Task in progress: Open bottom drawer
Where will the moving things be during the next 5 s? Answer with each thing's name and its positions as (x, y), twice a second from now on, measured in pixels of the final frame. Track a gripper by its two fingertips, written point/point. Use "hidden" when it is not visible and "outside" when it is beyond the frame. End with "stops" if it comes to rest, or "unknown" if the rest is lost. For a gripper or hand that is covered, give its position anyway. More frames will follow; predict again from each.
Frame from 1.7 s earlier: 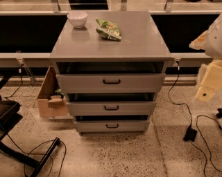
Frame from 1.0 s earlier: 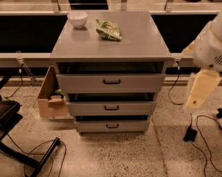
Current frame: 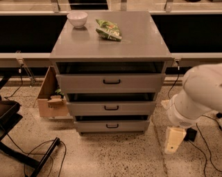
robot gripper with yellow fingers: (169, 152)/(162, 103) (164, 152)/(158, 106) (158, 152)/(153, 109) (154, 151)/(149, 111) (149, 148)/(146, 112) (147, 145)/(145, 112) (144, 145)/(144, 113) (138, 147)/(139, 119) (134, 149)/(134, 123) (133, 147)/(132, 122) (132, 146)/(131, 121)

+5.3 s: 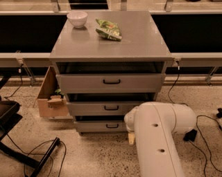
grey drawer with black handle: (112, 124) (112, 124) (112, 124) (112, 124) (112, 124) (112, 125) (112, 125) (112, 127) (112, 128) stops
robot gripper with yellow fingers: (131, 145)/(130, 120) (131, 142)/(130, 119) (130, 142)/(130, 120) (129, 142)/(130, 120) (129, 142)/(129, 120) (128, 140)/(129, 121) (127, 137)/(128, 123) (129, 131)/(129, 127) (131, 132)/(130, 128) (132, 132)/(131, 129) (133, 133)/(133, 130)

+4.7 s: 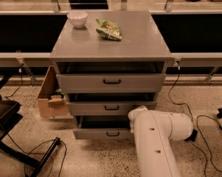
grey drawer with black handle: (112, 129) (112, 130) (112, 131) (112, 131) (112, 132) (112, 133) stops
robot gripper with yellow fingers: (132, 132)/(132, 129) (133, 134)/(133, 131) (134, 136)/(133, 133) (134, 137)/(133, 135) (134, 138)/(134, 135) (134, 141)/(133, 138) (133, 142)/(133, 139) (132, 144)/(133, 137) (131, 152)/(133, 133) (131, 159)/(134, 132) (131, 159)/(134, 132)

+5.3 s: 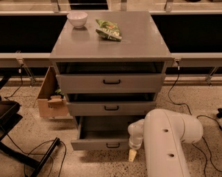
grey drawer with black handle: (112, 134) (112, 138) (113, 141) stops
robot gripper with yellow fingers: (131, 161)/(133, 136) (131, 162)/(132, 145) (133, 158)/(133, 152) (133, 159)/(133, 152) (133, 159)/(132, 152) (133, 159)/(132, 152) (133, 159)/(132, 152) (133, 159)/(132, 152) (131, 162)/(132, 149) (129, 171)/(132, 142) (130, 174)/(133, 145)

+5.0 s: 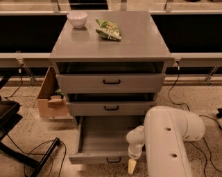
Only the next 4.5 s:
robot gripper with yellow fingers: (130, 174)/(133, 145) (132, 173)/(134, 153) (133, 168)/(134, 156) (134, 166)/(134, 158) (134, 166)/(134, 158) (133, 169)/(134, 155) (131, 176)/(134, 148) (132, 176)/(135, 147) (137, 169)/(138, 140) (142, 158)/(142, 131)

